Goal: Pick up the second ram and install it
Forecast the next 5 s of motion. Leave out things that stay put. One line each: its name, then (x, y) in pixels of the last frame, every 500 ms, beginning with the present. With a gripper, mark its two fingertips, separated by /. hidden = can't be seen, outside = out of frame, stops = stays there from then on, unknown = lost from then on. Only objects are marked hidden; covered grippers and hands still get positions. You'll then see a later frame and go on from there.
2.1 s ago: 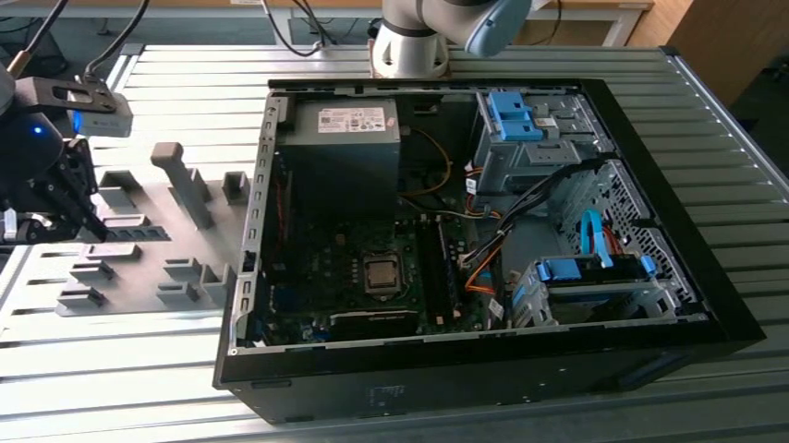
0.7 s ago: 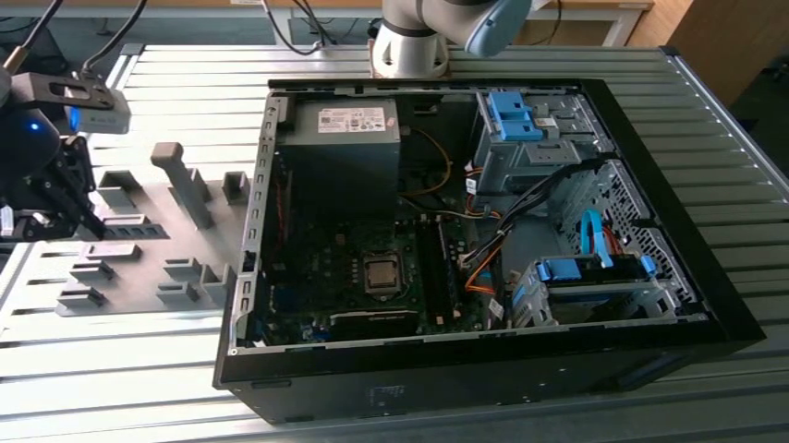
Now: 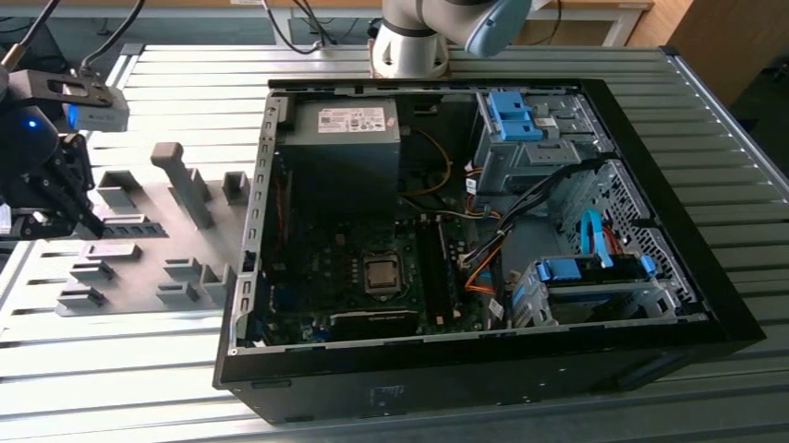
RAM module: (99, 230) (97, 229) (96, 227) (95, 226) (94, 225) (93, 224) (92, 223) (91, 221) (89, 220) stops
gripper: (97, 235)/(95, 238) (96, 234)/(95, 237) (95, 233)/(93, 236) (93, 232)/(92, 235) (92, 231)/(91, 234) (91, 229)/(90, 232) (89, 228)/(88, 231) (88, 226)/(87, 229) stops

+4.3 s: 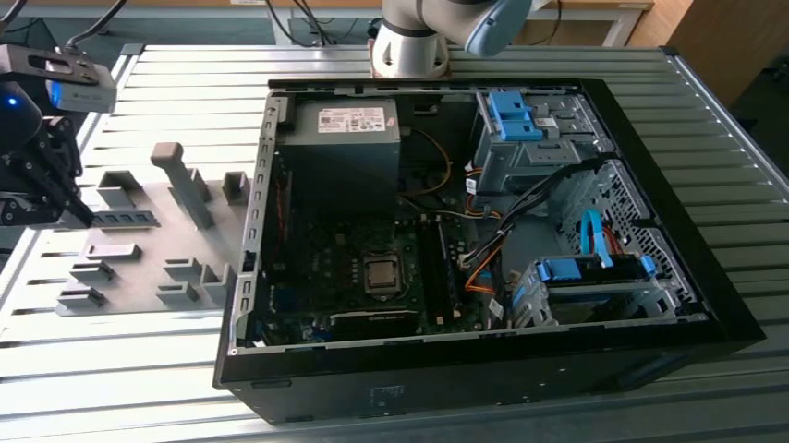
RAM module: (89, 219) (87, 217) (85, 215) (83, 214) (82, 212) (80, 209) (78, 207) (76, 206) (74, 204) (71, 201) (69, 199)
gripper: (86, 224)/(85, 227) (84, 223)/(83, 226) (83, 221)/(81, 224) (81, 219)/(80, 222) (79, 217)/(78, 220) (78, 215)/(76, 218) (76, 213)/(74, 217) (74, 211)/(72, 214) (72, 209)/(70, 212) stops

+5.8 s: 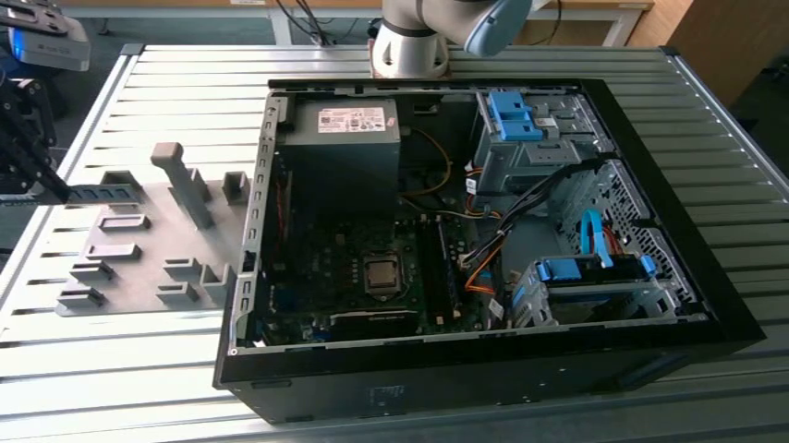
RAM module: (65, 194) (63, 191) (60, 188) (57, 184) (54, 180) (51, 176) (47, 172) (42, 168) (38, 162) (32, 154) (26, 145)
gripper: (64, 201)/(62, 204) (61, 198)/(59, 201) (57, 194)/(56, 197) (54, 191)/(52, 194) (51, 187)/(49, 190) (47, 184)/(45, 187) (43, 180)/(42, 183) (39, 176)/(38, 179) (35, 171)/(33, 174) (30, 166)/(28, 169) (21, 157)/(19, 160)

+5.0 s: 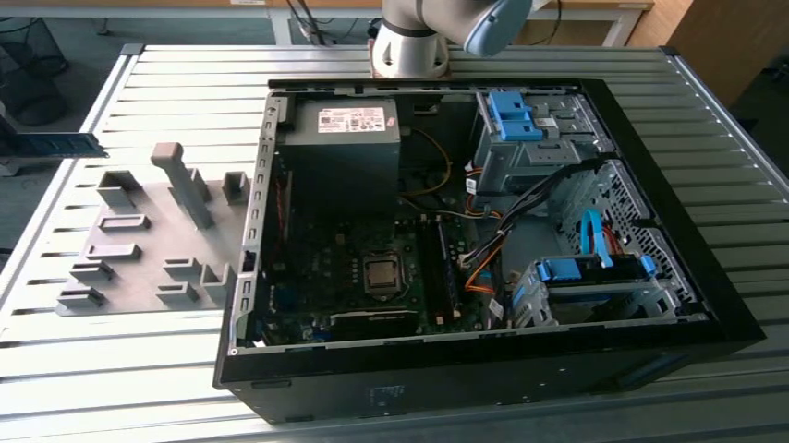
RAM module: (26, 145) (22, 141) (20, 139) (22, 139) (23, 139) (21, 136) (18, 132) (15, 128) (17, 128) stops
gripper: (21, 157)/(19, 160) (14, 149)/(12, 153) (13, 149)/(11, 152) (15, 149)/(13, 152) (17, 149)/(15, 152) (16, 147)/(14, 151) (8, 139)/(6, 142) (8, 138)/(5, 142) (9, 138)/(6, 141) (13, 138)/(10, 141) (16, 138)/(14, 141)

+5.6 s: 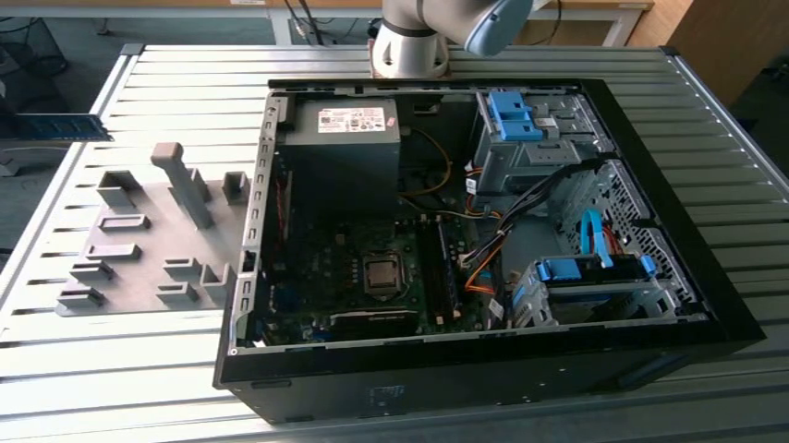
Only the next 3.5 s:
RAM module: (25, 128) (27, 128) (30, 128) (32, 128) (34, 128) (37, 128) stops
gripper: (20, 138)/(18, 141) (23, 138)/(21, 141) (25, 138)/(23, 141) (27, 138)/(25, 141) (29, 138)/(27, 141) (32, 138)/(30, 141) (36, 138)/(33, 141) (39, 138)/(37, 141)

